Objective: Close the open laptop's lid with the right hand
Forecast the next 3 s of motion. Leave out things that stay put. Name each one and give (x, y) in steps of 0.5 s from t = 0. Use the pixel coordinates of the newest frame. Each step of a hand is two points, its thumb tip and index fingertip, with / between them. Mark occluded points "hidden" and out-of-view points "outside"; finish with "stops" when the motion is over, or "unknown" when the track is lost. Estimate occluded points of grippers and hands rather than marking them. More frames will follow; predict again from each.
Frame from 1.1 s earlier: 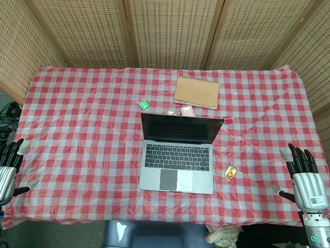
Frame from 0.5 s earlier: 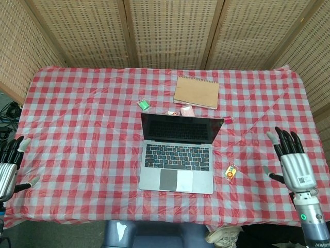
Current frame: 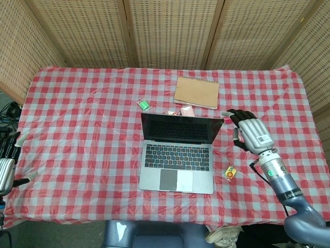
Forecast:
silver laptop: (178, 153) (178, 154) (178, 157) (178, 164) (177, 167) stops
right hand: (236, 129)/(222, 113) (201, 124)/(191, 111) (188, 126)/(179, 120) (187, 140)/(178, 142) (187, 163)/(180, 166) (189, 178)/(183, 179) (198, 171)/(186, 157)

